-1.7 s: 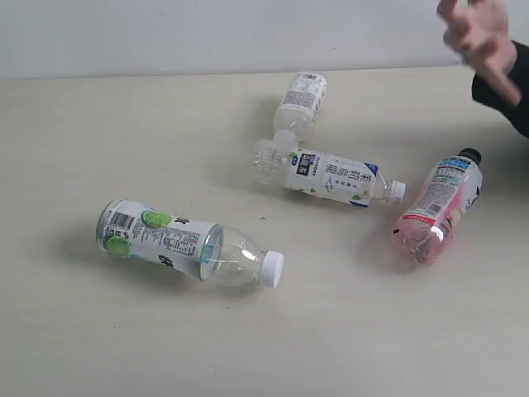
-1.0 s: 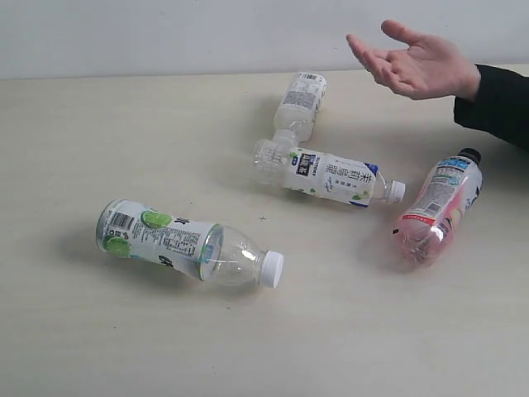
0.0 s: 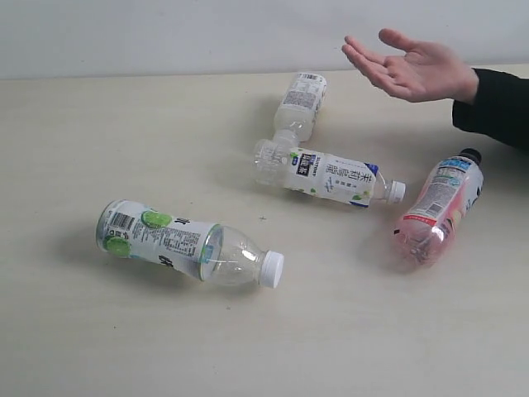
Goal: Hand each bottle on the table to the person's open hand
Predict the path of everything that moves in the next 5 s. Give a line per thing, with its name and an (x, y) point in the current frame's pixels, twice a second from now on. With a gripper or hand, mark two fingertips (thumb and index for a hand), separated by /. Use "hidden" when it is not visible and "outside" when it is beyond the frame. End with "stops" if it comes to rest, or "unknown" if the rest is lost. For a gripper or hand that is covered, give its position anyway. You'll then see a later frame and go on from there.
pink bottle with black cap: (439, 207) (439, 207) (439, 207) (439, 207) (439, 207) (439, 207) (439, 207) (450, 208) (464, 210) (479, 212) (507, 151)
person's hand: (380, 33)/(345, 38) (378, 39)/(344, 39) (376, 44)/(343, 41) (375, 46)/(344, 40) (375, 46)/(345, 39) (375, 47)/(345, 38) (375, 47)/(345, 37) (375, 48)/(345, 38) (375, 48)/(345, 39) (374, 49)/(345, 41) (373, 55)/(341, 50)
robot's right gripper: outside outside (492, 203)/outside (443, 173)/(509, 196) (423, 183)/(495, 215) (418, 180)/(491, 212) (422, 181)/(495, 212) (423, 180)/(495, 211) (435, 198)/(481, 217) (451, 196)/(503, 209) (479, 135)/outside

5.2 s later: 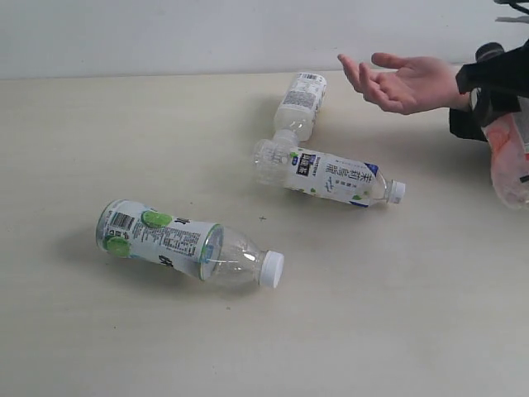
pink bottle with black cap: (511, 131) (483, 97) (455, 83) (433, 77) (421, 83) (411, 87) (407, 84) (405, 82) (405, 83) hidden hidden
person's hand: (373, 58)/(339, 55) (378, 55)/(336, 65) (379, 54)/(339, 64) (381, 55)/(342, 64) (383, 57)/(343, 65) (385, 60)/(345, 65) (386, 59)/(346, 63) (386, 58)/(346, 62) (386, 58)/(345, 62) outside outside
robot's right gripper: (479, 120)/outside (444, 75)/(495, 72) (424, 52)/(470, 46) (391, 75)/(429, 69) (379, 77)/(415, 72) (373, 81)/(417, 76) (368, 75)/(421, 68) outside outside outside outside

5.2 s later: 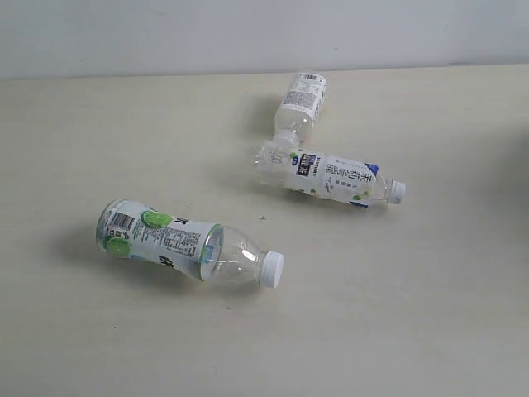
person's hand: outside outside outside outside (420, 22)/(368, 33) (388, 56)/(334, 82) (390, 60)/(335, 81) stops
robot's right gripper: outside outside outside outside outside outside (477, 49)/(477, 49) (217, 160)/(230, 149) (172, 256)/(195, 192) (177, 279)/(200, 217) (181, 268)/(201, 222)

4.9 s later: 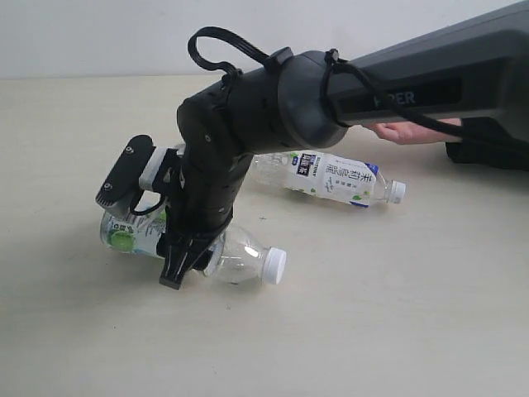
clear bottle with lime label: (190, 242) (176, 206) (253, 134) (318, 116) (383, 99) (409, 92) (408, 94) (407, 95) (428, 49) hidden hidden
person's hand: (393, 60)/(339, 80) (393, 59)/(339, 79) (394, 58)/(340, 79) (395, 57)/(340, 78) (396, 57)/(340, 78) (400, 54)/(343, 74) (406, 50)/(349, 68) (413, 46)/(355, 62) (419, 18)/(369, 38) outside outside
robot's right gripper: (181, 268)/(201, 222) (167, 231)/(191, 185) (229, 156)/(262, 110) (374, 97)/(424, 74) (394, 98)/(441, 82) (377, 110)/(420, 96) (381, 109)/(424, 94) (377, 107)/(445, 80) (407, 17)/outside outside outside

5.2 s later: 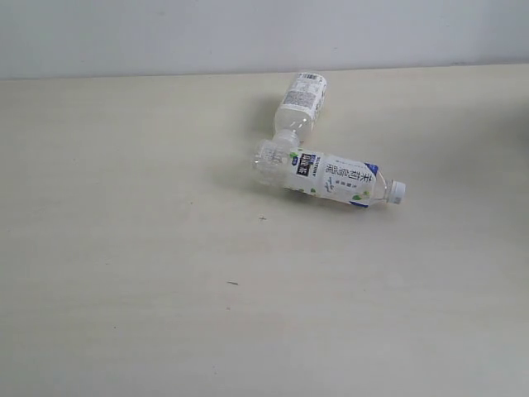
person's hand: outside outside outside outside outside (449, 5)/(379, 8) (400, 32)/(341, 47) (373, 46)/(322, 67) (380, 42)/(329, 57) (384, 39)/(333, 50) (384, 37)/(333, 47)
robot's right gripper: outside outside outside outside outside outside outside (455, 76)/(455, 76) (289, 161)/(318, 125) (294, 182)/(313, 130) (307, 192)/(323, 135)

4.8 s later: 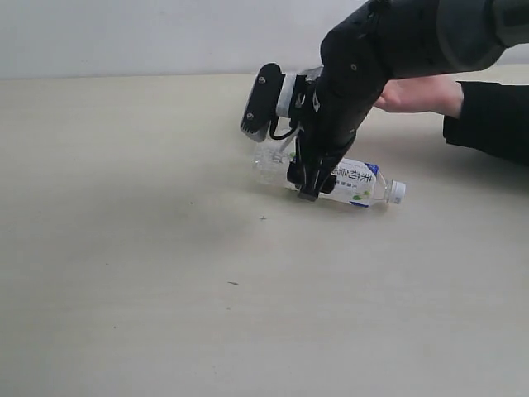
clear bottle with white and blue label: (326, 175) (326, 175) (326, 175) (333, 178) (345, 155) (377, 120) (409, 85) (415, 79) (405, 92) (399, 99) (402, 98)
person's hand: (384, 38)/(333, 49) (384, 36)/(332, 45) (380, 34)/(343, 36) (384, 33)/(345, 34) (387, 37)/(343, 43) (387, 43)/(339, 52) (387, 49)/(335, 61) (389, 54)/(335, 67) (393, 58)/(337, 72) (398, 60)/(341, 72) (400, 60)/(343, 71)
robot's right gripper: (303, 187)/(319, 133) (301, 196)/(317, 140) (302, 202)/(318, 150) (309, 198)/(322, 157) (309, 175)/(338, 132) (414, 55)/(482, 26) (400, 61)/(460, 44) (366, 73)/(415, 56) (359, 96)/(405, 79) (365, 91)/(411, 73) (366, 91)/(412, 72)

